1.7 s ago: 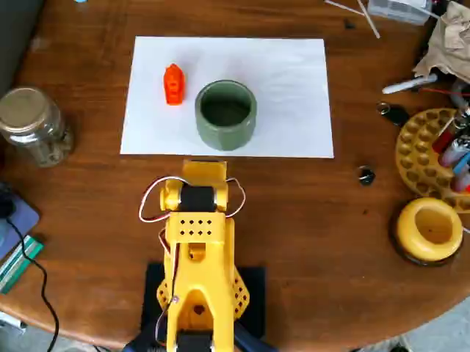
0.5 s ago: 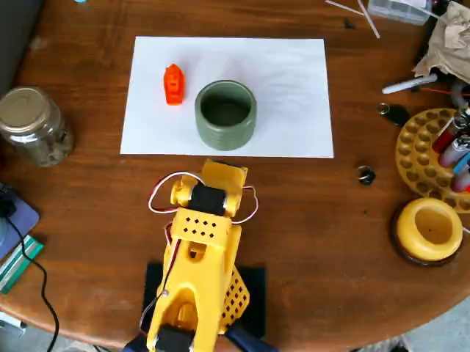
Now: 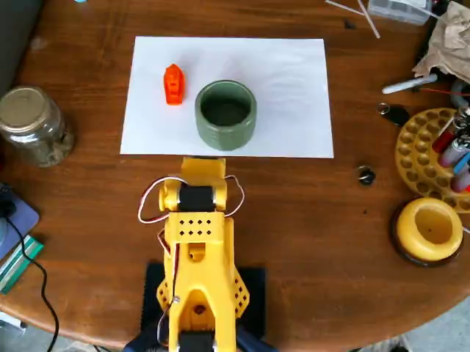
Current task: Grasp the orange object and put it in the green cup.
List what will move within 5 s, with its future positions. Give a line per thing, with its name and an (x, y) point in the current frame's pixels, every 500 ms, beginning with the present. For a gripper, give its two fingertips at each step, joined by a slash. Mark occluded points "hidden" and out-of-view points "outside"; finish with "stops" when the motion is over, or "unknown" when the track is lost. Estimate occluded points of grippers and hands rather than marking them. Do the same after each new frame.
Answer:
gripper: (206, 173)/(206, 169) (159, 106)/(161, 102) (165, 88)/(165, 88) (169, 82)/(169, 82) (165, 70)/(165, 70) (169, 74)/(184, 68) (163, 70)/(180, 63) (158, 70)/(177, 62) (160, 73)/(178, 67) (166, 73)/(171, 72) (176, 43)/(182, 43)

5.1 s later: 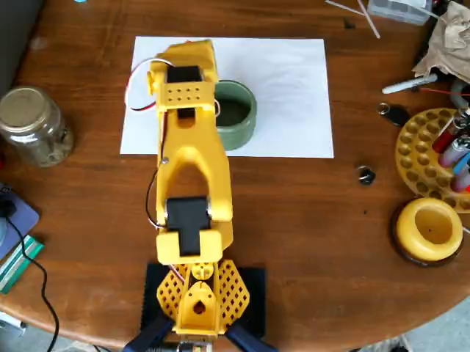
orange toy boat: (192, 62) hidden hidden (226, 119) stops
gripper: (186, 49)/(192, 48) (219, 81)/(225, 81) (205, 87)/(233, 80) (213, 117)/(213, 117) (213, 180)/(213, 180) stops

